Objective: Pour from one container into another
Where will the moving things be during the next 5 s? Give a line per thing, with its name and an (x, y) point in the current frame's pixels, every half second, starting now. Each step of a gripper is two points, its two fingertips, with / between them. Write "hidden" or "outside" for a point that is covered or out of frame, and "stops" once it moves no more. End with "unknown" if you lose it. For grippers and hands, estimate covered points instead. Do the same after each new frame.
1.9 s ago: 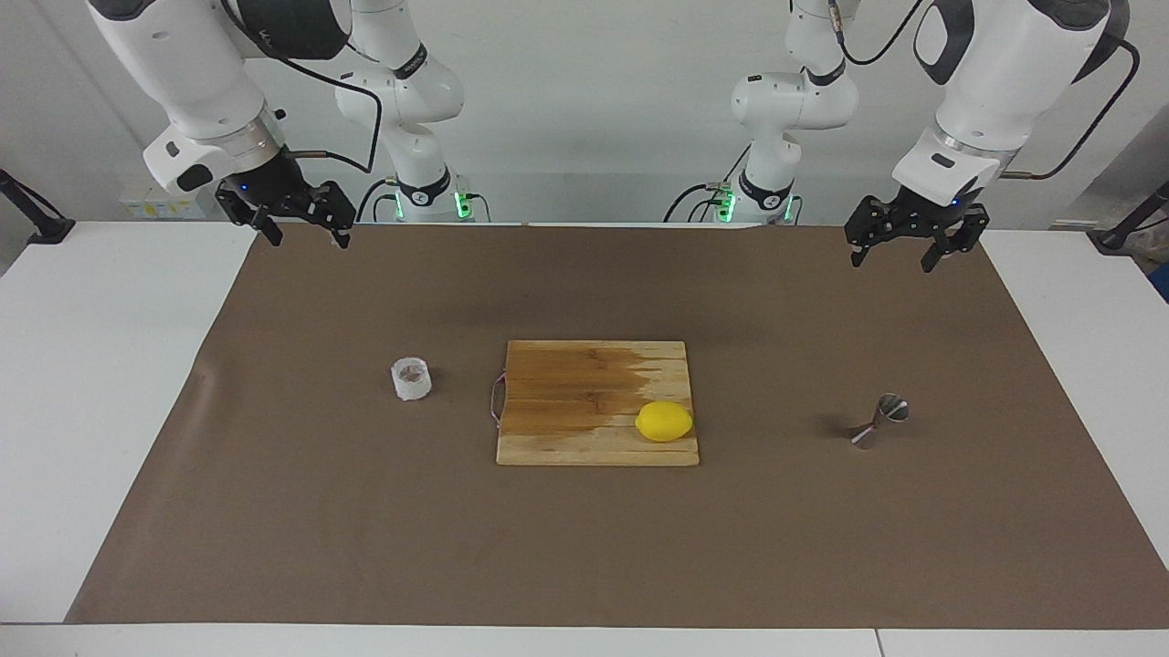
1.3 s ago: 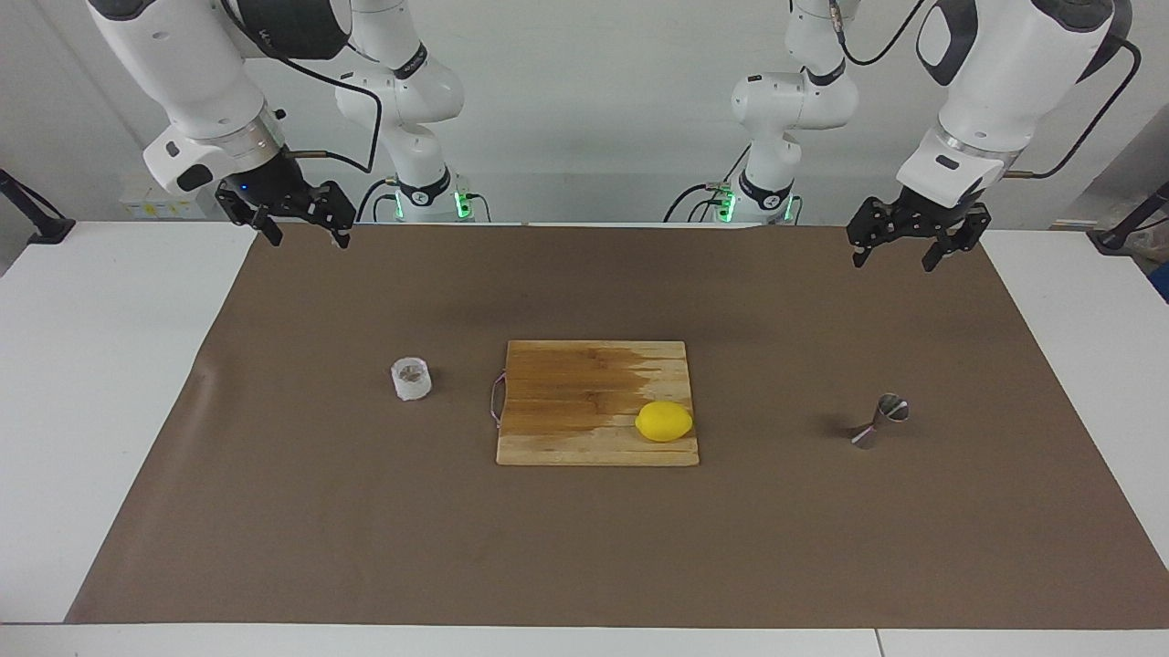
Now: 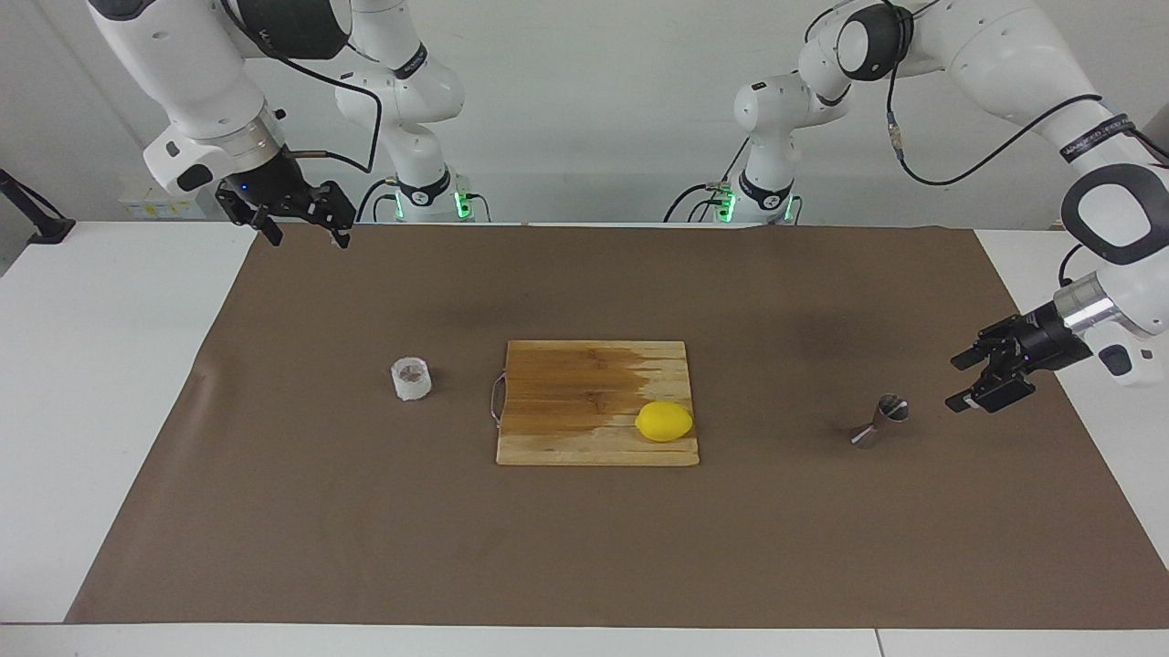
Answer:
metal jigger: (880, 420) (880, 420) (880, 420) (880, 420) (880, 420) (880, 420) (880, 422) (868, 420) (808, 414) (748, 412) (713, 402)
robot's left gripper: (955, 404)/(960, 366) (995, 452)/(969, 403) (940, 446)/(910, 400) (912, 447)/(877, 403) (904, 453)/(867, 411) (898, 451)/(866, 414) (882, 440)/(873, 429) (876, 433)/(868, 424) (817, 423)/(809, 414) (762, 426)/(754, 416) (717, 415)/(709, 405)

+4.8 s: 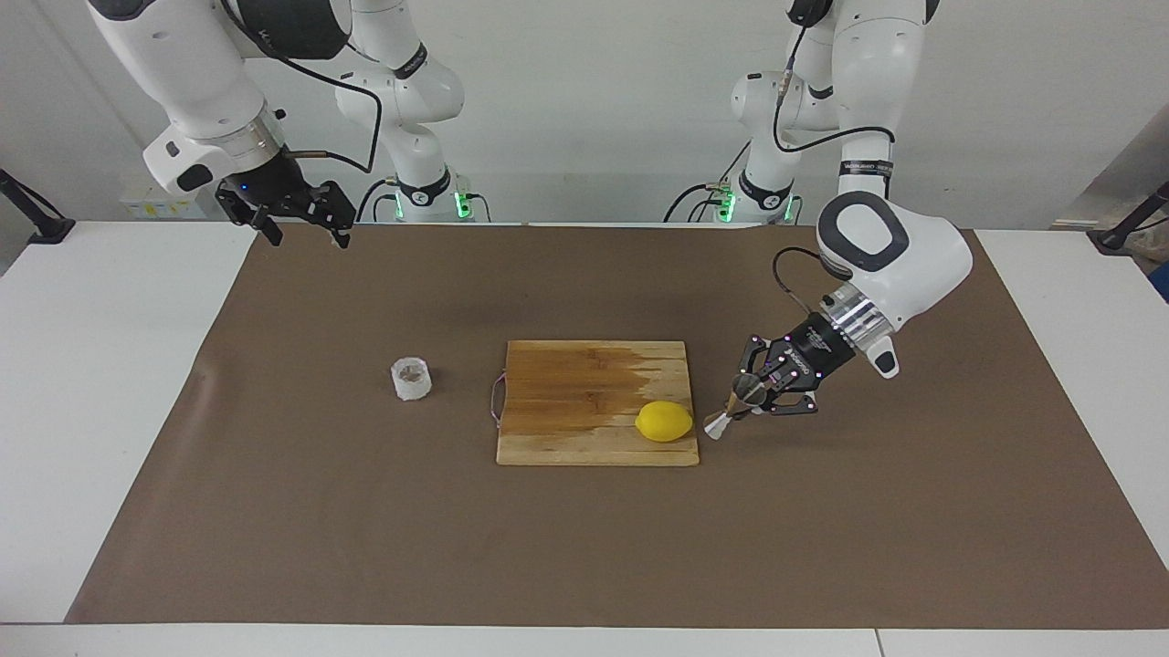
metal jigger: (734, 407) (674, 394) (623, 380) (601, 380) (591, 385) stops
robot's left gripper: (740, 419)/(732, 409) (682, 408)/(675, 398) (629, 392)/(623, 383) (604, 392)/(598, 383) (595, 398)/(589, 390) (589, 398)/(584, 389) (600, 404)/(579, 364) (606, 384)/(594, 348) (611, 367)/(625, 335) (691, 373)/(719, 345) (721, 368)/(767, 352)
robot's right gripper: (281, 240)/(343, 243) (281, 240)/(343, 243) (281, 240)/(343, 243) (281, 240)/(343, 243) (281, 240)/(343, 243) (281, 240)/(343, 243) (281, 240)/(343, 243) (281, 240)/(343, 243) (288, 237)/(352, 233) (274, 263)/(334, 230) (315, 323)/(346, 276)

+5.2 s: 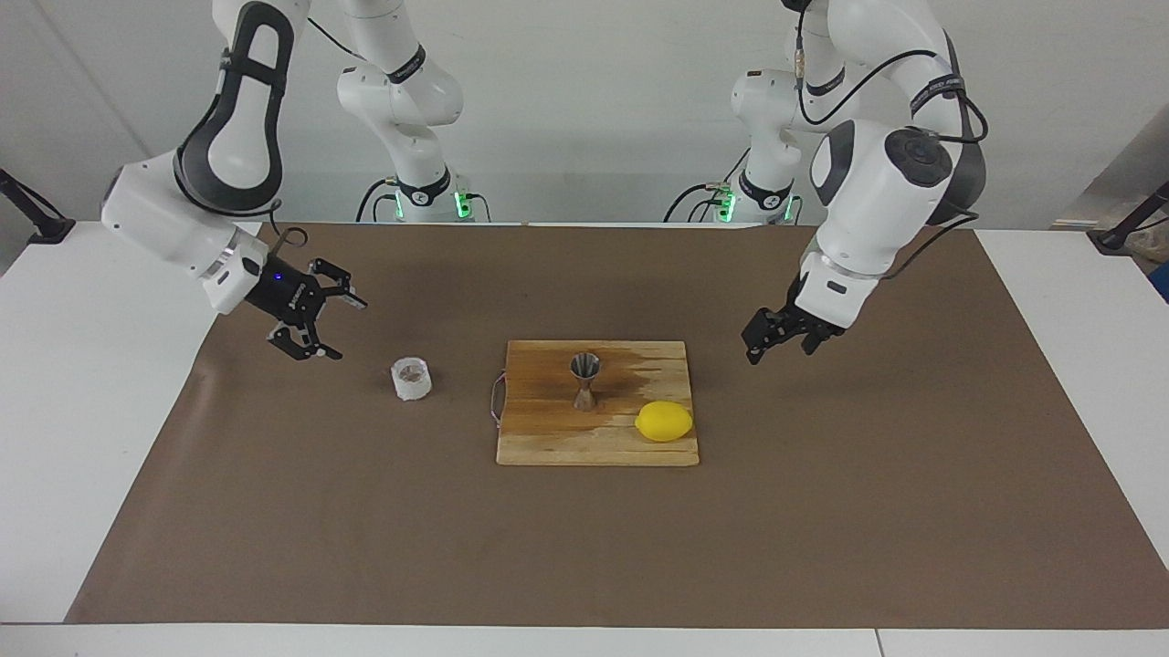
small white translucent cup: (411, 378) (411, 378) (411, 378) (410, 379) (439, 374) (504, 350) (541, 337) (561, 331) (557, 338) (558, 338) (568, 340)
robot's left gripper: (754, 360)/(804, 351) (827, 312)/(883, 313) (857, 267)/(919, 268) (862, 257)/(924, 258) stops
robot's right gripper: (341, 356)/(364, 309) (385, 393)/(403, 350) (406, 406)/(422, 365) (424, 401)/(431, 379) (448, 400)/(454, 381) (518, 375)/(524, 355) (552, 360)/(560, 341) (559, 360)/(566, 342) (559, 365)/(565, 348) (559, 365)/(566, 348) (568, 370)/(573, 359)

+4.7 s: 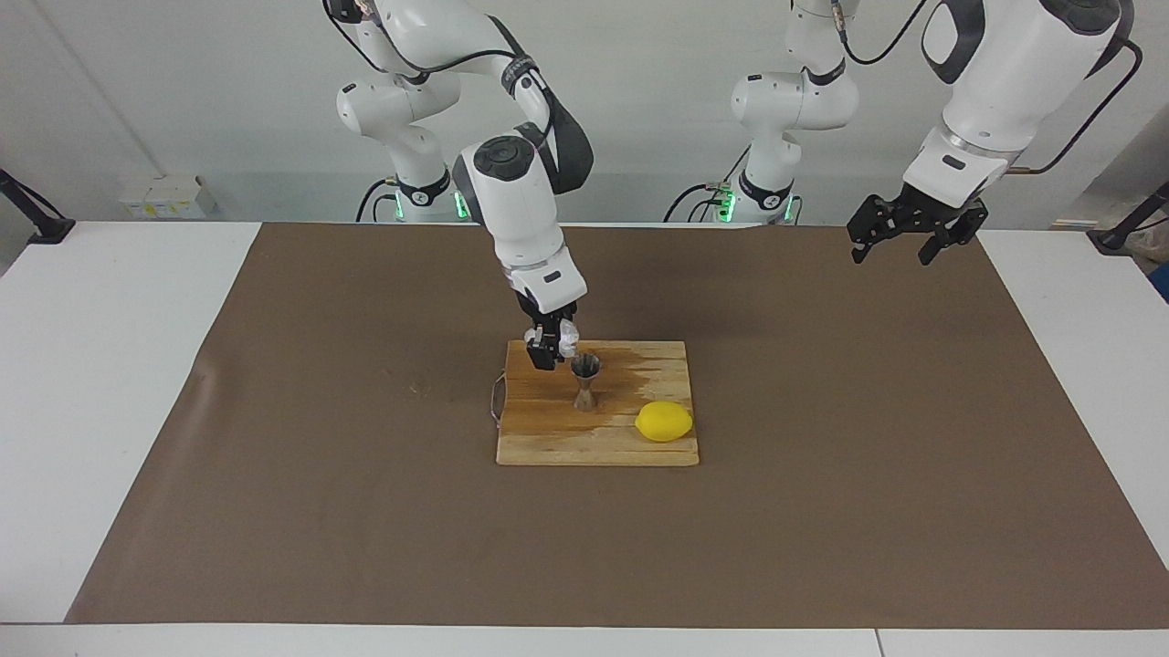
small white translucent cup: (559, 338) (572, 341) (572, 337) (567, 338) (520, 347) (445, 352) (400, 360) (387, 379) (388, 385) stops
robot's right gripper: (560, 366)/(566, 349) (574, 371)/(580, 361) (579, 367)/(584, 355) (578, 366)/(581, 355) (556, 376)/(560, 365) (460, 375)/(464, 365) (427, 380)/(431, 371) (413, 396)/(416, 387) (396, 409)/(410, 373) (340, 409)/(358, 370) (314, 385)/(344, 340)

